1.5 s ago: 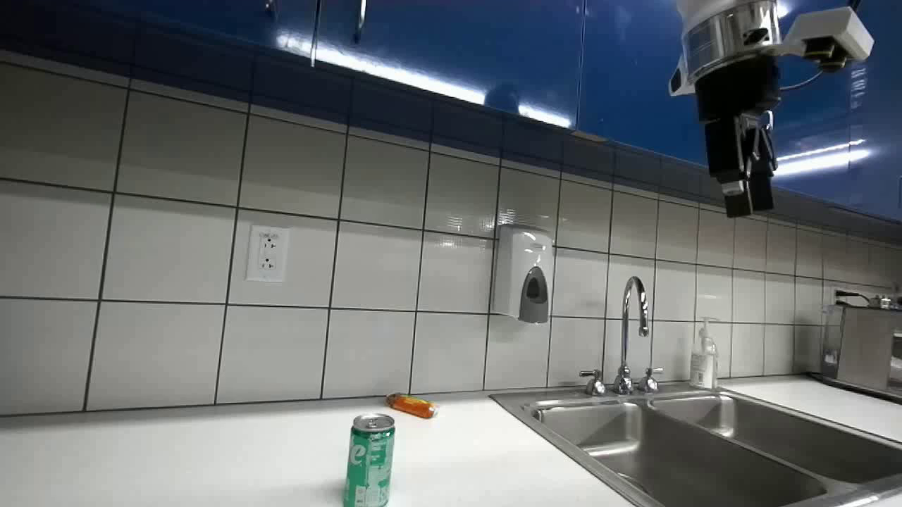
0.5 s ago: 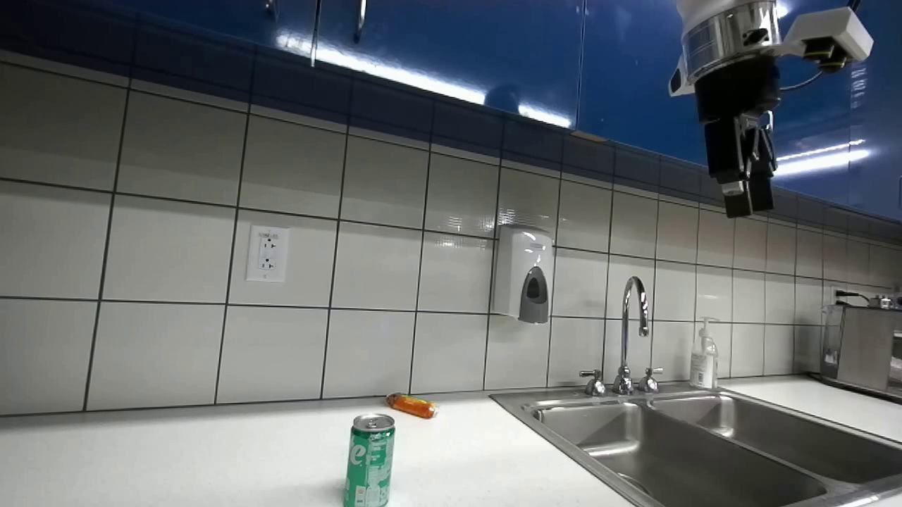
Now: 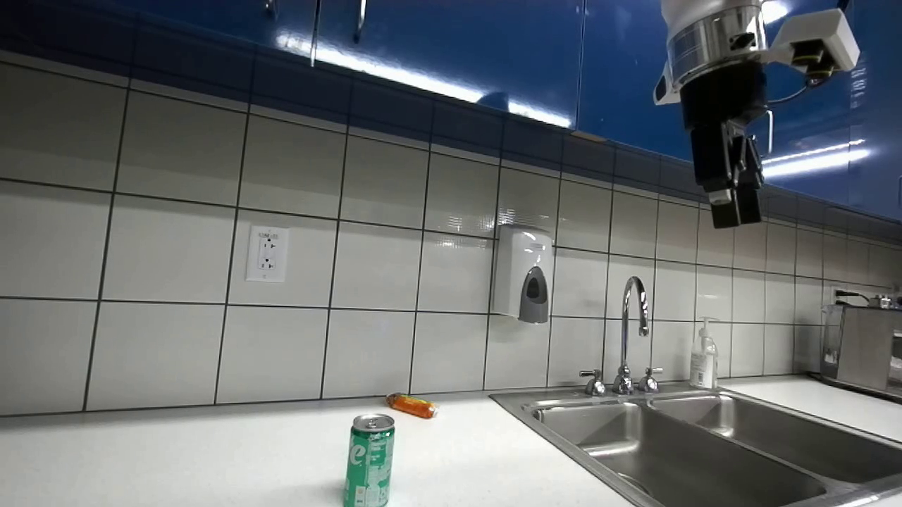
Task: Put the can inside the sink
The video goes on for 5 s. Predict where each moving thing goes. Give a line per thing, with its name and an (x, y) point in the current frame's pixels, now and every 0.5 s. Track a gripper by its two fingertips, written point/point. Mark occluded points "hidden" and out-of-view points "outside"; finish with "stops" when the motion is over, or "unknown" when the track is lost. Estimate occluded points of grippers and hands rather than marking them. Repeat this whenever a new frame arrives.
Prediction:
gripper: (746, 223)/(729, 227) (720, 239)/(695, 242) (677, 270)/(636, 283) (631, 317)/(583, 338) (586, 366)/(537, 391) (538, 398)/(488, 426) (496, 420)/(445, 452) (464, 423)/(412, 454) (442, 430)/(388, 459) (427, 435)/(373, 464) (417, 436)/(363, 464)

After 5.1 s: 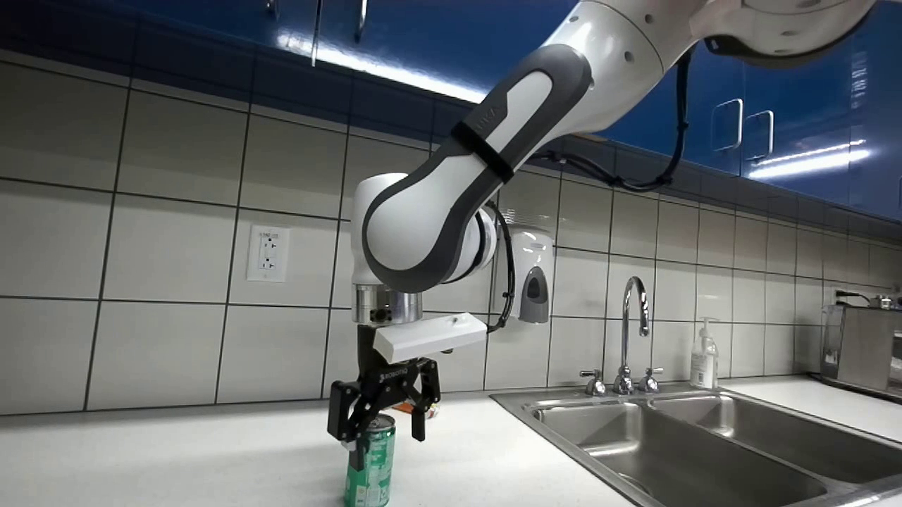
green soda can: (369, 462) (369, 458) (369, 454) (381, 427) (419, 399) (485, 382) (548, 367) (595, 362) (628, 368) (653, 392) (677, 417)
gripper: (415, 436)/(361, 463) (402, 444)/(358, 466) (396, 446)/(360, 464) (397, 416)/(362, 431) (439, 392)/(407, 404) (504, 376)/(474, 386) (567, 361)/(540, 369) (613, 357)/(588, 366) (645, 361)/(621, 370) (675, 382)/(650, 390) (700, 408)/(671, 415)

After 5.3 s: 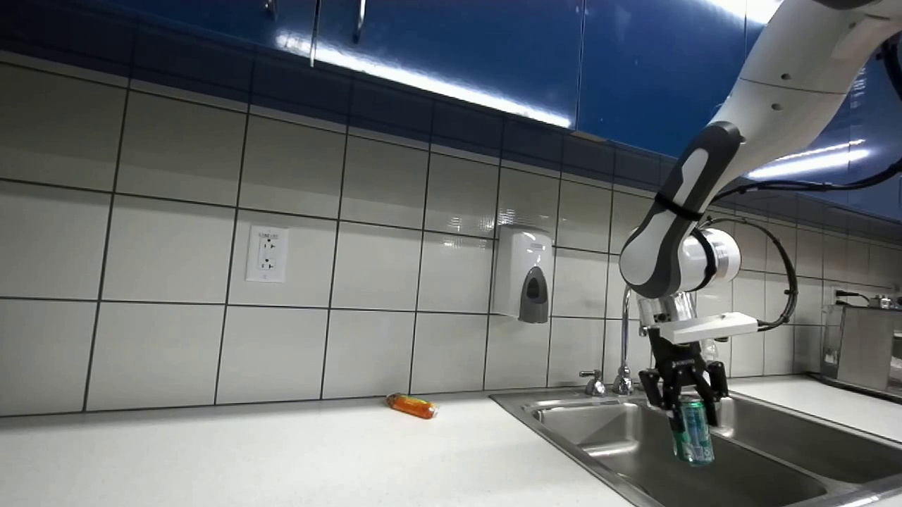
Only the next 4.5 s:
green soda can: (691, 430) (702, 464) (714, 492) (723, 506) stops
gripper: (710, 425)/(680, 431) (722, 461)/(691, 467) (732, 490)/(700, 496) outside outside outside (732, 492)/(688, 502) (696, 449)/(656, 458) (663, 410)/(626, 419) (653, 387)/(617, 397)

